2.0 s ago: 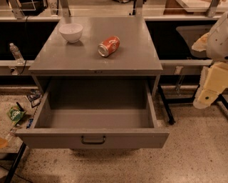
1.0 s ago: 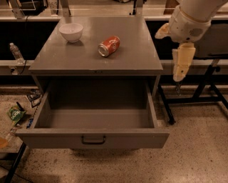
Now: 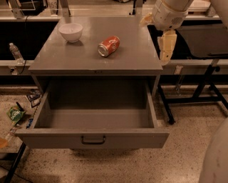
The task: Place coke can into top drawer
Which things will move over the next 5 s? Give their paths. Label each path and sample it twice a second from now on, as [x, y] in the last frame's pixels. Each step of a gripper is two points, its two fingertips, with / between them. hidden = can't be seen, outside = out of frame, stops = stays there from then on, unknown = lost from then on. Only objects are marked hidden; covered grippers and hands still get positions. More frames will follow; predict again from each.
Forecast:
red coke can: [109, 46] [109, 46] [109, 46] [109, 46] [109, 46] [109, 46] [109, 46] [111, 47] [117, 44] [125, 39] [129, 44]
gripper with yellow fingers: [164, 64]/[140, 25] [159, 61]/[135, 26] [151, 56]/[125, 27] [139, 57]/[113, 29] [130, 56]/[102, 32] [128, 55]/[97, 38] [126, 55]/[97, 43] [120, 56]/[101, 47] [121, 53]/[106, 44] [126, 50]/[113, 39] [126, 54]/[116, 42]

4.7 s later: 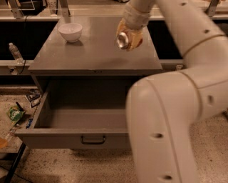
red coke can: [130, 39] [128, 44] [124, 44] [119, 51] [116, 67] [115, 84] [111, 97] [114, 103] [115, 107] [112, 109] [107, 113]
gripper with yellow fingers: [129, 50]/[117, 39] [125, 54]/[115, 42] [121, 54]/[113, 41] [113, 61]/[108, 48] [108, 76]/[106, 61] [107, 93]/[104, 78] [107, 107]/[102, 92] [109, 112]/[105, 99] [110, 115]/[106, 102] [112, 118]/[106, 99] [113, 114]/[108, 92]

